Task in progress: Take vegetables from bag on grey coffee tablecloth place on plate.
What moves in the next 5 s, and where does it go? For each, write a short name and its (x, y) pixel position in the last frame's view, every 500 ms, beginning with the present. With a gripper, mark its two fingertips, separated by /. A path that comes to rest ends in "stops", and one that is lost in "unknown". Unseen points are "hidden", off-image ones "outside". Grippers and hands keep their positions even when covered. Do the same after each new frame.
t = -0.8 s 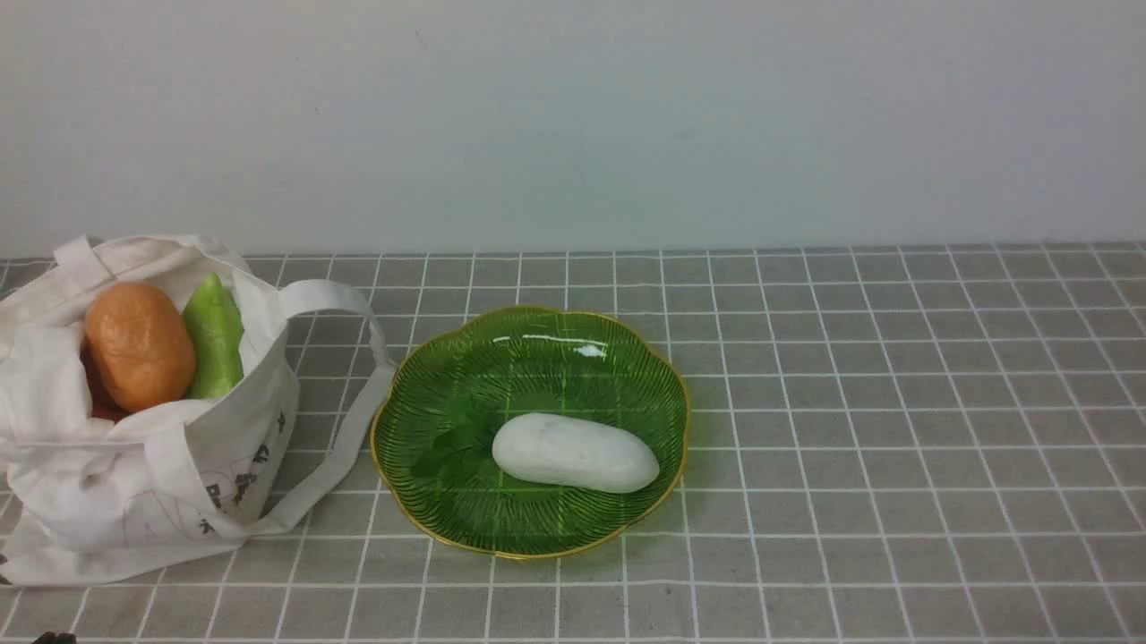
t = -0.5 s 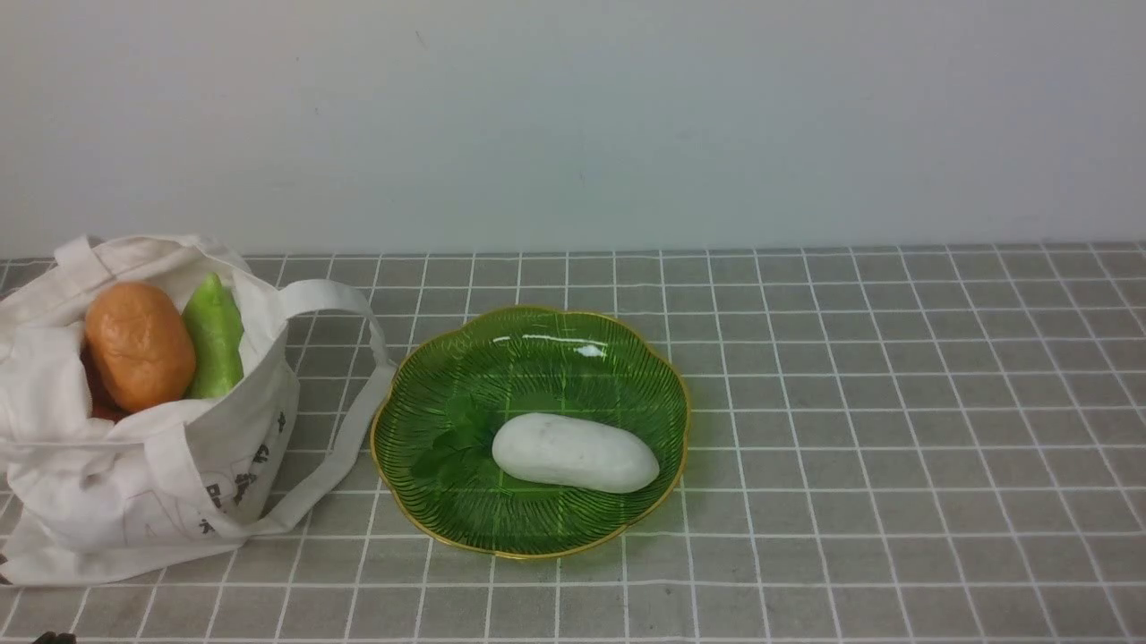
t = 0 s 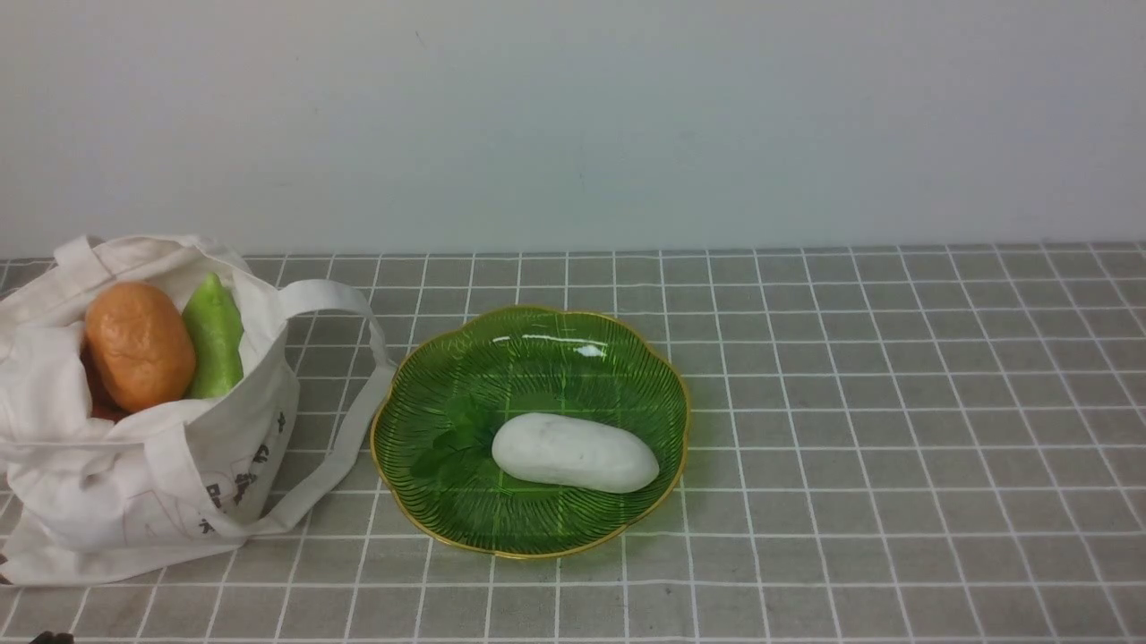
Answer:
brown potato: (140, 347) (140, 347) (140, 347) (140, 347) (140, 347) (139, 347) (136, 350) (125, 356) (294, 379) (463, 403) (465, 446)
robot's left gripper: outside outside (43, 574)/(43, 574) outside (25, 299)/(25, 299) (96, 290)/(102, 289) (64, 298)/(167, 300) (84, 323)/(166, 330) (135, 219)/(223, 234) (448, 352)/(513, 377) (423, 370)/(502, 404)

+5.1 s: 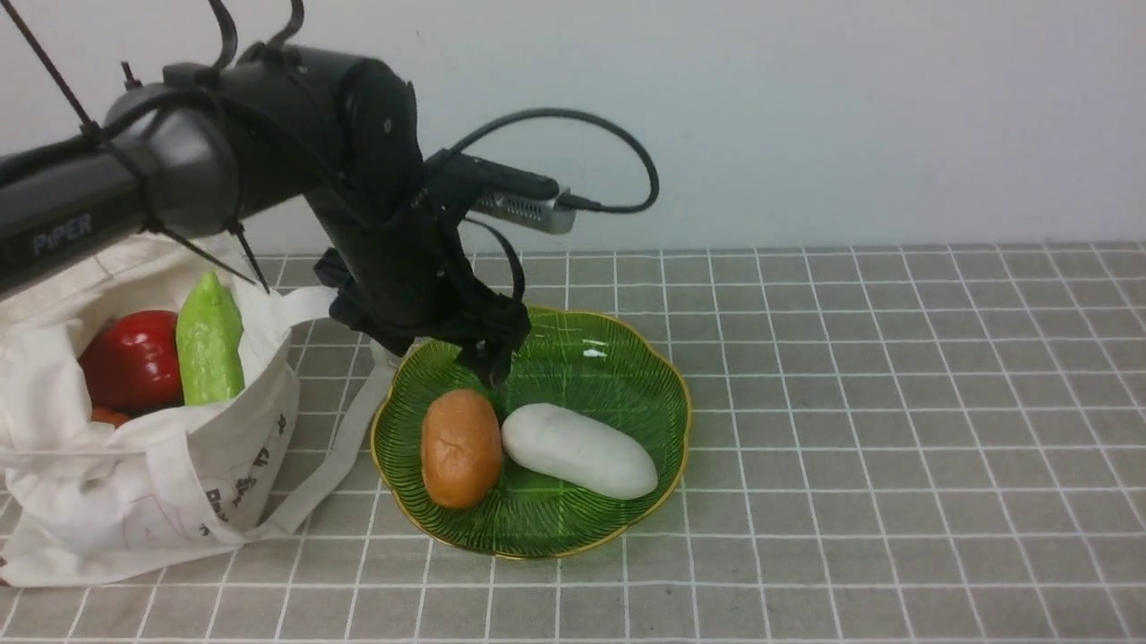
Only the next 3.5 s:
robot's left gripper: (416, 355)/(498, 387) (340, 180)/(340, 181) (50, 114)/(50, 114) (22, 432)/(22, 432) (13, 435)/(13, 435) (9, 609)/(9, 609) outside outside

